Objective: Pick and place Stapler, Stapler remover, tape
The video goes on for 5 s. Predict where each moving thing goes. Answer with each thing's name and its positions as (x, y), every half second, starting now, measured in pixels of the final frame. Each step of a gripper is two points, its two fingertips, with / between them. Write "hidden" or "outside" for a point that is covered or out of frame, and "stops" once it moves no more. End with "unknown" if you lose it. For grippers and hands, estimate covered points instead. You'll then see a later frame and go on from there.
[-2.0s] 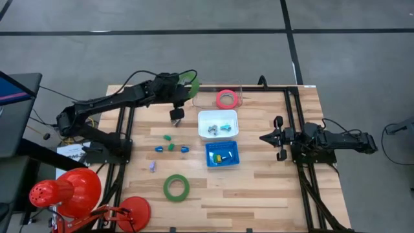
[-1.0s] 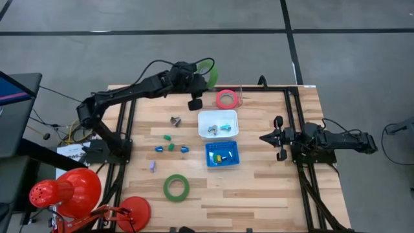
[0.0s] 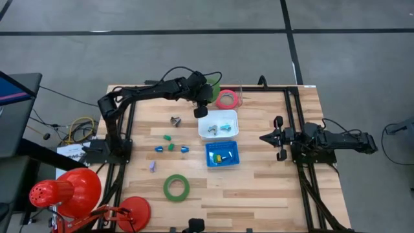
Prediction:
green tape roll: (209, 91) (206, 91) (208, 95) (210, 99) stops
robot's left gripper: (211, 99)/(211, 103) (208, 99)/(209, 102) (209, 99)/(210, 105) (208, 96)/(210, 107) (198, 97)/(199, 108) (183, 104)/(186, 114) (172, 107)/(177, 116) (168, 109)/(173, 117) (171, 111)/(176, 119) (172, 115)/(175, 121) (173, 117)/(175, 119)

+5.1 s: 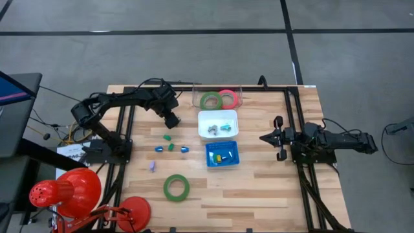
metal staple remover: (175, 121) (176, 121) (177, 120) (180, 117) (193, 118) (202, 119) (207, 121) stops
robot's left gripper: (173, 117)/(174, 119) (174, 119)/(174, 119) (175, 119)/(175, 119) (176, 113)/(176, 113) (190, 114)/(190, 114) (202, 116)/(202, 116) (204, 116)/(204, 116) (205, 116)/(205, 116) (204, 115)/(205, 116) (204, 114)/(205, 118) (200, 117)/(200, 122)

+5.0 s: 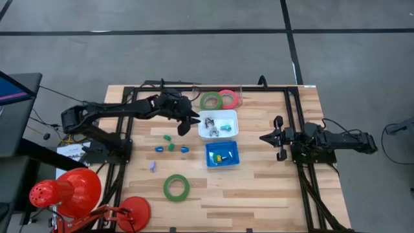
blue mini stapler: (185, 150) (185, 150) (185, 150) (185, 150) (185, 150) (185, 150) (185, 150) (185, 150) (185, 149) (186, 148) (192, 143)
robot's left gripper: (200, 117)/(200, 122) (192, 120)/(192, 124) (188, 128)/(189, 134) (183, 139)/(183, 147) (185, 139)/(184, 148) (187, 145)/(186, 154) (186, 146)/(185, 155) (186, 147)/(185, 154) (185, 148)/(185, 153) (186, 148)/(186, 152) (191, 142)/(191, 147)

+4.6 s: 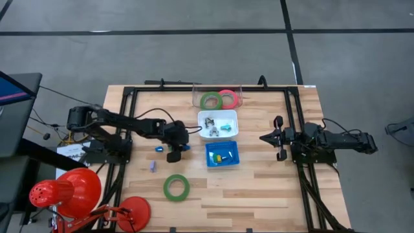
blue mini stapler: (186, 148) (194, 142) (198, 139) (201, 140) (207, 143) (211, 150) (214, 151) (214, 157) stops
robot's left gripper: (187, 147)/(186, 151) (193, 141)/(193, 145) (200, 137)/(199, 141) (201, 140)/(200, 144) (207, 142)/(206, 147) (213, 150)/(212, 155) (217, 150)/(217, 155) (218, 147)/(216, 157) (200, 135)/(201, 145) (191, 133)/(193, 143) (175, 130)/(174, 139)

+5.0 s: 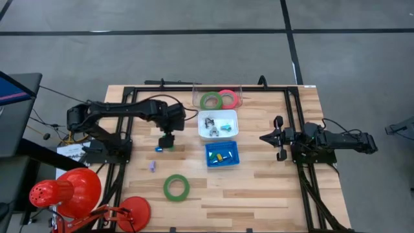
green mini stapler: hidden hidden hidden (167, 137) hidden hidden hidden hidden hidden (199, 134) (209, 141)
robot's left gripper: (175, 130)/(174, 139) (167, 134)/(164, 144) (167, 132)/(164, 142) (167, 135)/(164, 142) (167, 136)/(165, 140) (166, 137)/(165, 139) (166, 137)/(165, 140) (173, 134)/(172, 136) (182, 126)/(181, 129) (197, 134)/(196, 137) (209, 143)/(208, 146)

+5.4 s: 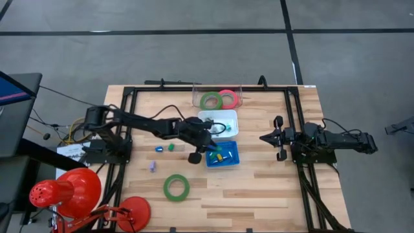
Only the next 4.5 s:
robot's left gripper: (218, 148)/(216, 151) (222, 149)/(221, 153) (222, 146)/(220, 155) (211, 133)/(210, 144) (197, 124)/(199, 135) (181, 126)/(186, 134) (172, 134)/(179, 140) (169, 138)/(176, 144) (175, 139)/(181, 145) (175, 138)/(182, 144)

